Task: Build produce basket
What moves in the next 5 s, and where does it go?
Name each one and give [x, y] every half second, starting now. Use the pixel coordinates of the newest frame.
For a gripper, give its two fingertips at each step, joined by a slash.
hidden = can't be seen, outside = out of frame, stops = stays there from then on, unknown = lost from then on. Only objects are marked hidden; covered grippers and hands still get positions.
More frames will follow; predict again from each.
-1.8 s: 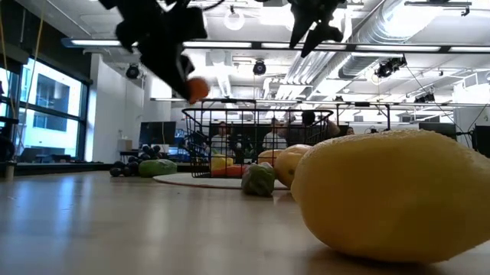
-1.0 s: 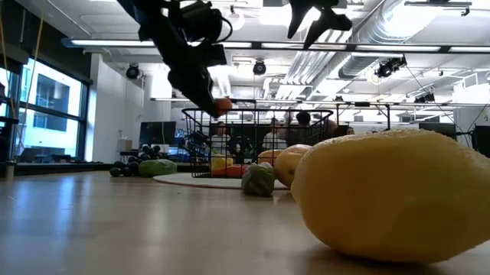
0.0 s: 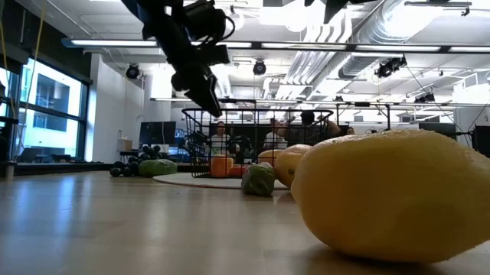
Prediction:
tan potato: [300, 167] [300, 167] [300, 167] [300, 167] [300, 167] [307, 166] [313, 165] [318, 155] [309, 104] [285, 59] [276, 67]
robot's left gripper: [221, 114]/[219, 116] [207, 77]/[205, 75] [189, 43]/[190, 35] [177, 37]/[179, 28] [177, 38]/[178, 31] [177, 38]/[177, 31] [177, 39]/[177, 32] [175, 40]/[173, 34] [174, 40]/[171, 35] [174, 40]/[171, 35] [168, 45]/[172, 40]
robot's right gripper: [309, 8]/[325, 23] [311, 8]/[327, 30] outside/[328, 22] [350, 27]/[308, 43] [329, 92]/[289, 98] [319, 133]/[283, 136] [329, 166]/[290, 166] [335, 158]/[314, 159] [316, 97]/[308, 106] [279, 47]/[282, 57] [275, 65]/[279, 70]

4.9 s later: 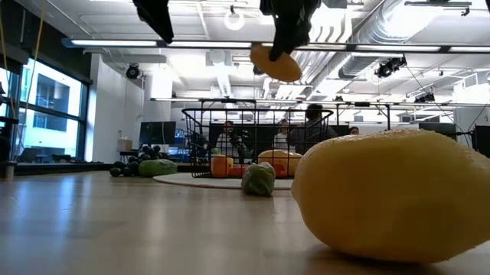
tan potato: [276, 62] [278, 89] [280, 117] [282, 133] [283, 134] [283, 134] [287, 155] [289, 163] stops
robot's left gripper: [171, 43]/[172, 39] [151, 67]/[162, 60] [125, 105]/[141, 103] [108, 117]/[123, 113] [88, 110]/[103, 101] [72, 106]/[86, 96] [70, 106]/[81, 95] [59, 103]/[71, 92] outside/[23, 79] outside outside/[1, 135]
robot's right gripper: [273, 61]/[277, 66] [279, 96]/[282, 100] [275, 119]/[277, 121] [278, 133]/[280, 133] [281, 134]/[283, 131] [281, 134]/[282, 131] [284, 135]/[286, 131] [288, 131]/[292, 128] [277, 99]/[287, 103] [276, 83]/[287, 89] [271, 74]/[281, 82]

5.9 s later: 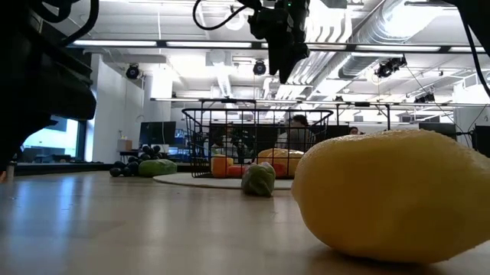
small orange fruit: [1, 177] [72, 142] [143, 106] [194, 91] [207, 103] [205, 131] [202, 167] stops
robot's left gripper: outside [41, 163]/[58, 164] [150, 106]/[162, 102] [204, 90]/[213, 84] [210, 113]/[218, 108] [209, 115]/[218, 109] [209, 108]/[216, 103] [188, 103]/[190, 103] [179, 104]/[179, 106] [175, 106]/[177, 106] [163, 108]/[165, 108]
robot's right gripper: [273, 74]/[283, 82] [282, 80]/[290, 81] [284, 72]/[292, 73] [284, 76]/[292, 77] [282, 75]/[294, 79] [285, 67]/[301, 74] [281, 43]/[304, 56] outside/[317, 22] outside/[345, 18] outside/[349, 37] [314, 66]/[373, 119]

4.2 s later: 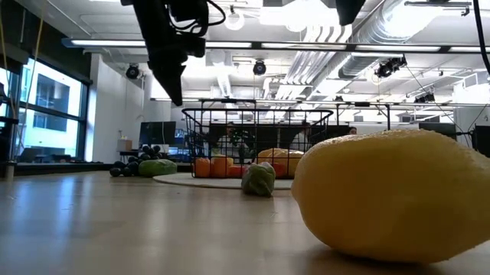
yellow lemon: [395, 196] [395, 196] [395, 196] [363, 181] [295, 136] [243, 84] [229, 69] [240, 86] [240, 114] [241, 141] [247, 163]
robot's left gripper: [179, 104]/[180, 105] [167, 107]/[170, 108] [163, 108]/[165, 108] [161, 108]/[163, 109] [155, 102]/[157, 104] [148, 98]/[151, 99] [147, 100]/[150, 100] [146, 100]/[152, 99] [149, 100]/[156, 95] stops
robot's right gripper: outside/[347, 19] [304, 18]/[359, 75] [326, 125]/[386, 156] [372, 182]/[404, 191] [266, 115]/[284, 127] [220, 64]/[232, 74] [229, 63]/[237, 69] [240, 88]/[245, 90] [239, 126]/[243, 127] [241, 142]/[245, 143] [241, 142]/[249, 143]

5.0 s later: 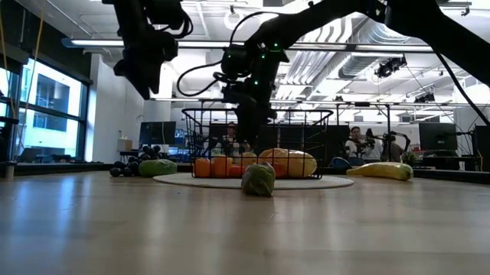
green cucumber: [158, 168] [158, 168] [158, 168] [158, 168] [158, 168] [158, 168] [160, 164] [162, 125] [183, 73] [208, 65] [232, 78]
robot's left gripper: [148, 99]/[156, 94] [126, 113]/[140, 110] [133, 141]/[149, 137] [139, 158]/[156, 153] [139, 166]/[156, 161] [142, 172]/[154, 169] [147, 165]/[154, 163] [153, 130]/[158, 126] [170, 80]/[173, 75] [192, 70]/[194, 67] [218, 86]/[219, 83]
robot's right gripper: [241, 142]/[249, 143] [246, 118]/[255, 121] [253, 117]/[261, 120] [252, 117]/[261, 120] [252, 117]/[261, 120] [252, 117]/[262, 120] [252, 117]/[263, 121] [256, 102]/[269, 106] [258, 77]/[273, 82] [282, 74]/[298, 74] [300, 80]/[314, 77]

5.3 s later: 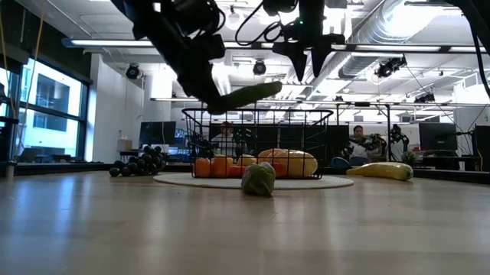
green cucumber: [243, 96] [241, 128] [240, 154] stops
small pale green vegetable: [258, 180] [258, 180] [258, 180] [258, 180] [258, 180] [258, 180] [258, 180] [260, 180] [266, 180] [265, 138] [263, 96]
robot's left gripper: [222, 108]/[222, 106] [221, 123]/[222, 122] [219, 114]/[220, 112] [187, 76]/[188, 70] [143, 65]/[138, 55] [118, 64]/[105, 52] [110, 66]/[96, 54] stops
robot's right gripper: [301, 80]/[315, 77] [302, 81]/[316, 77] [300, 63]/[316, 62] [295, 31]/[312, 38] [291, 19]/[311, 30] [275, 44]/[303, 55] [254, 111]/[288, 116] [241, 168]/[278, 167] [251, 183]/[274, 181] [259, 154]/[268, 154] [255, 88]/[262, 91]

